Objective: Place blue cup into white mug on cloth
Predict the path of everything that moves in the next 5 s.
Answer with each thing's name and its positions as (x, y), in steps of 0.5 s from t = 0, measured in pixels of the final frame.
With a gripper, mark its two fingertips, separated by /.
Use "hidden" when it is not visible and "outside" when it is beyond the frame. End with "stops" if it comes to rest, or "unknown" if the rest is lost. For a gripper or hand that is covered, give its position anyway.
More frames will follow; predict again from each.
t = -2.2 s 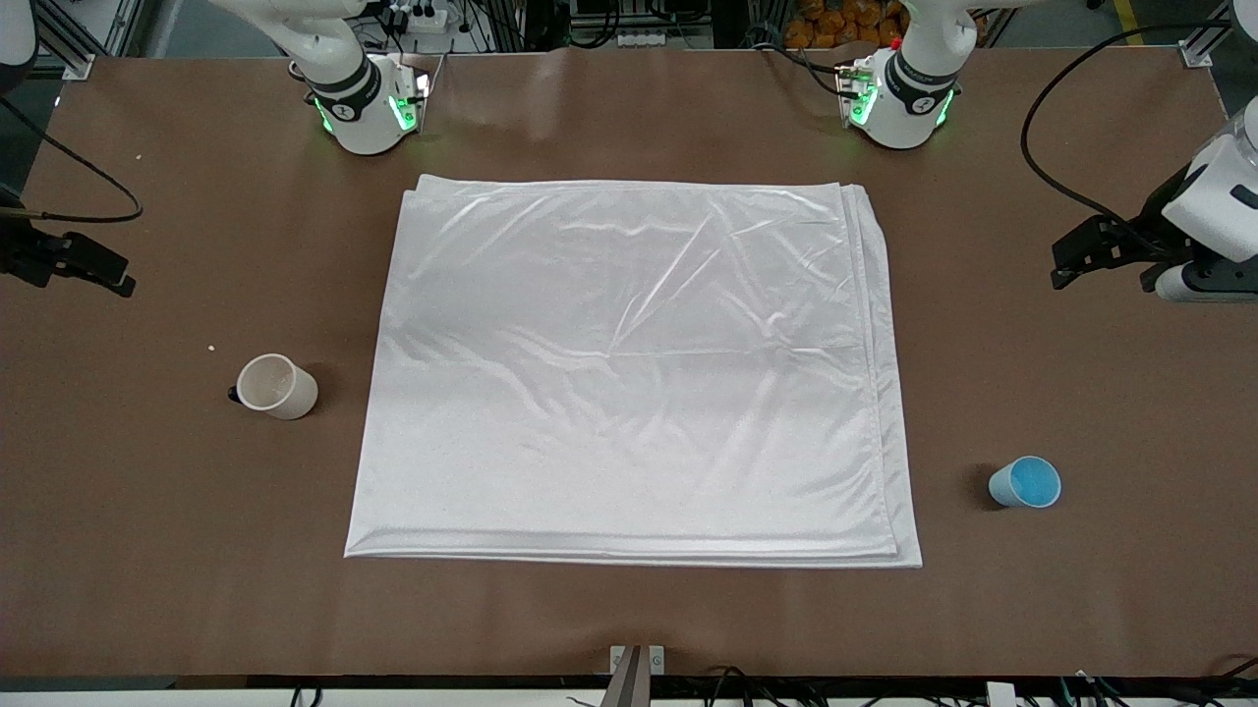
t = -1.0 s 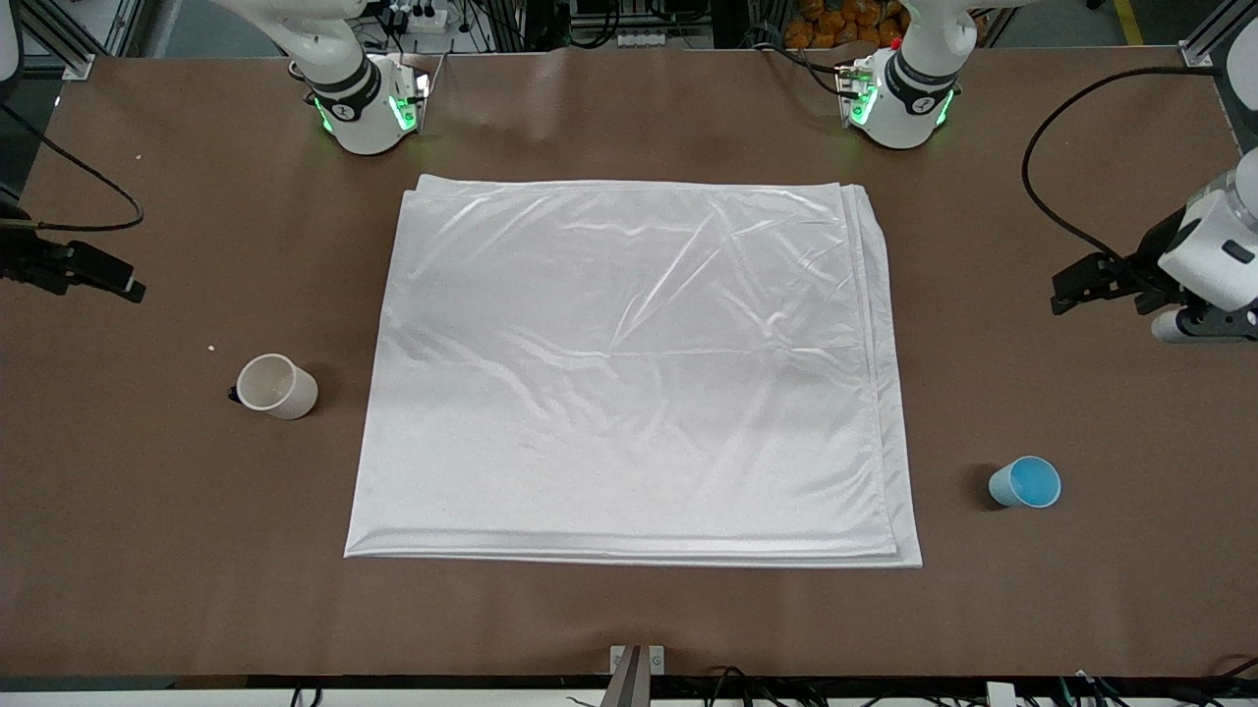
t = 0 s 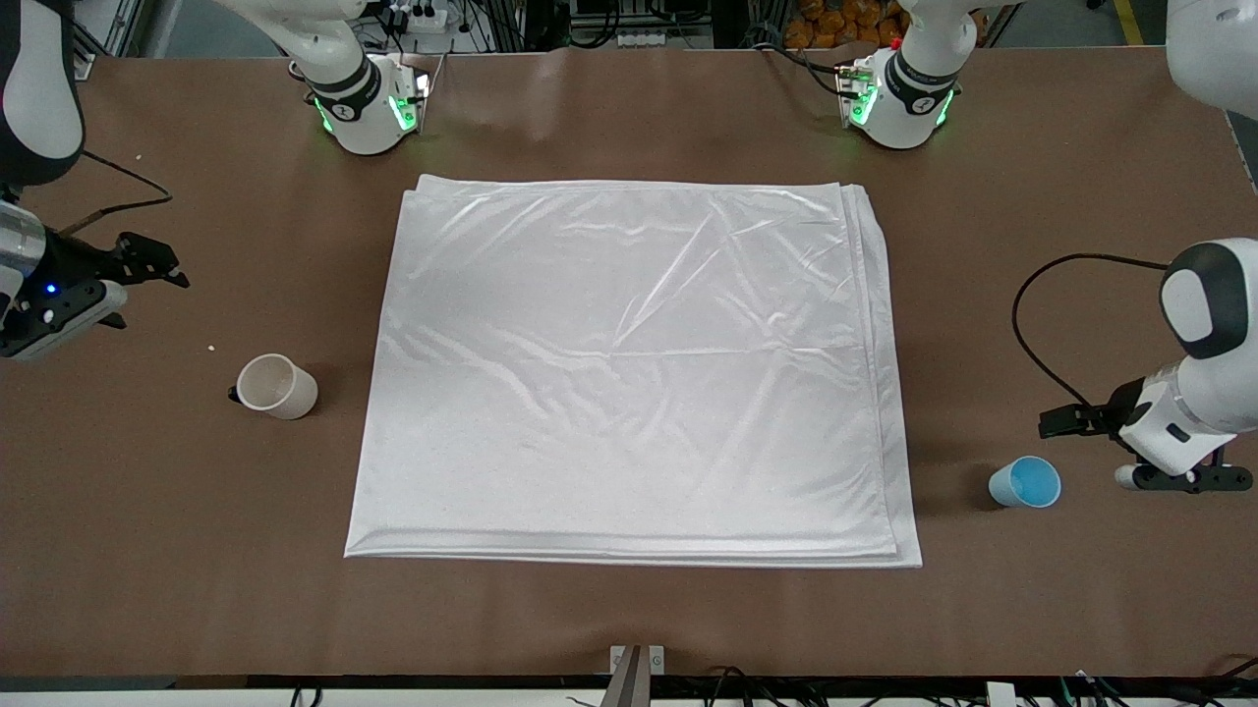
white mug: (277, 387) (277, 387) (277, 387) (277, 387) (277, 387) (277, 387) (277, 386) (278, 389) (318, 387) (424, 370) (535, 350)
blue cup: (1024, 483) (1024, 483) (1024, 483) (1024, 483) (1019, 482) (1016, 481) (1022, 486) (1027, 483) (1019, 470) (987, 460) (934, 458)
robot's left gripper: (1044, 434)/(1107, 434) (1043, 464)/(1103, 467) (1044, 476)/(1103, 480) (1032, 478)/(1090, 482) (1035, 484)/(1052, 484) (1033, 485)/(1036, 484) (1039, 489)/(1041, 489) (1050, 491)/(1053, 491) (1039, 472)/(1042, 472) (1009, 462)/(1011, 461) (949, 457)/(952, 456)
robot's right gripper: (125, 321)/(184, 283) (163, 369)/(202, 316) (193, 404)/(208, 347) (201, 422)/(203, 369) (209, 419)/(210, 370) (228, 414)/(229, 366) (241, 403)/(242, 376) (241, 403)/(241, 393) (266, 400)/(266, 390) (389, 386)/(390, 375) (492, 358)/(493, 348)

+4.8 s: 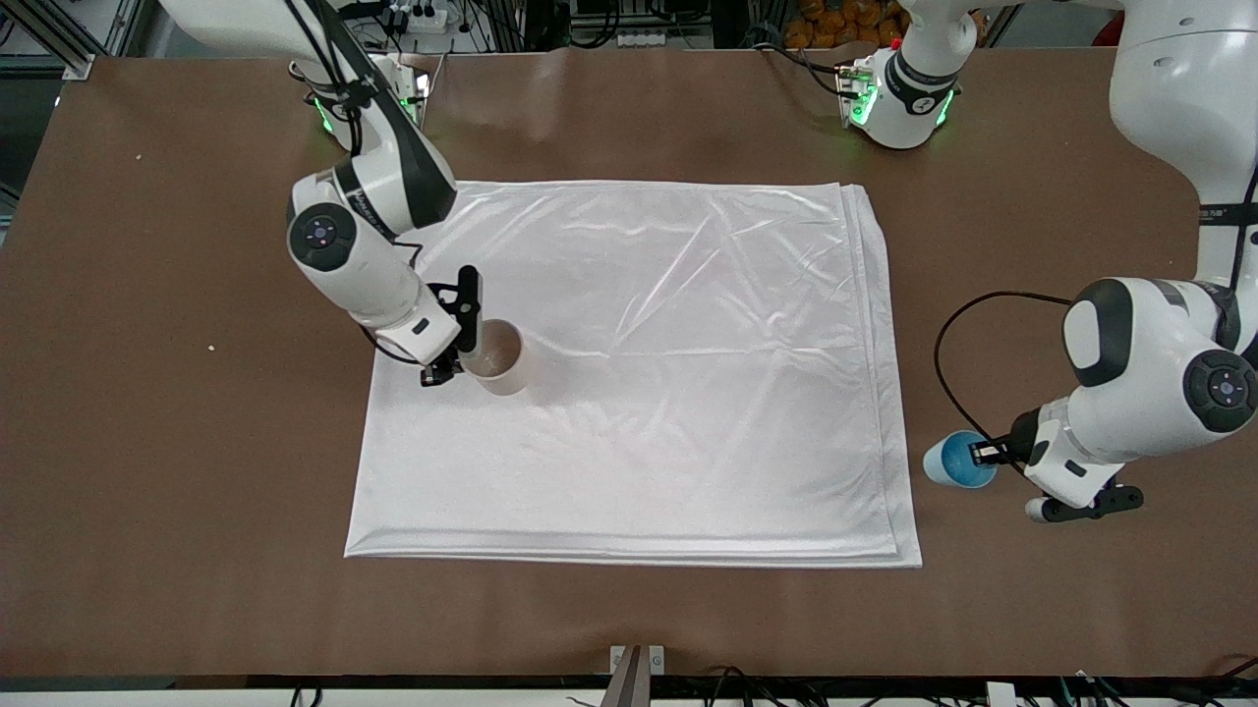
white mug: (495, 357) (581, 347) (617, 350) (621, 353) stops
blue cup: (959, 462) (895, 448) (833, 427) (774, 405) (714, 384) (675, 370) (641, 358) (622, 352) stops
robot's left gripper: (976, 460)/(979, 459) (908, 445)/(910, 444) (838, 424)/(841, 423) (779, 399)/(781, 399) (732, 380)/(735, 379) (676, 350)/(678, 349) (649, 341)/(651, 340) (640, 341)/(642, 340) (635, 344)/(637, 344) (630, 351)/(633, 351) (623, 357)/(642, 352)
robot's right gripper: (456, 369)/(457, 358) (547, 354)/(548, 343) (575, 355)/(576, 345) (582, 360)/(583, 347) (567, 381)/(574, 334) (463, 371)/(487, 317) (315, 330)/(362, 277) (186, 303)/(252, 256) (118, 297)/(191, 257) (83, 290)/(165, 263) (85, 285)/(166, 283)

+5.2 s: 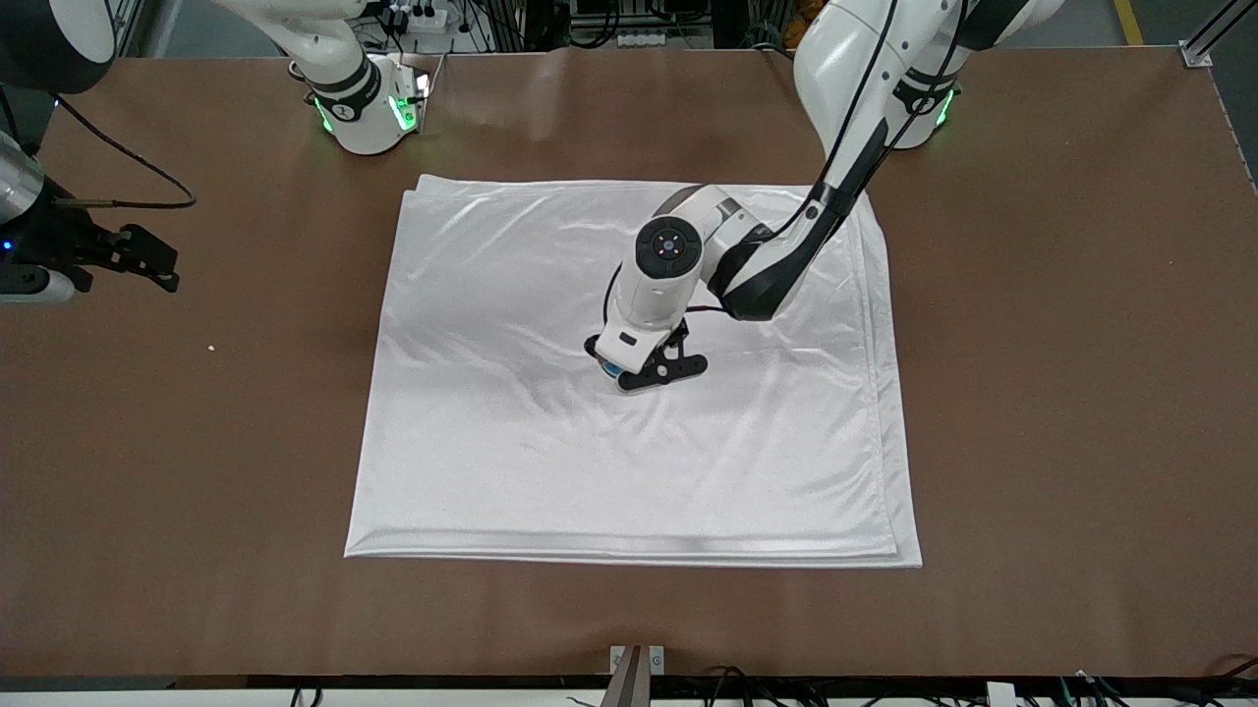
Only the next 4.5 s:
robot's left gripper: (614, 360)/(649, 352) (702, 416)/(759, 397) (868, 475)/(927, 456) (934, 439)/(997, 429) (972, 383)/(1039, 376) (1029, 328)/(1103, 320) (1049, 289)/(1127, 282) (1093, 276)/(1176, 271) (1089, 262)/(1174, 263) (1090, 256)/(1174, 256)
robot's right gripper: (93, 285)/(172, 285) (83, 284)/(163, 288) (79, 288)/(158, 293) (74, 295)/(152, 301) (72, 299)/(150, 306) (69, 300)/(147, 306) (90, 285)/(164, 290) stops

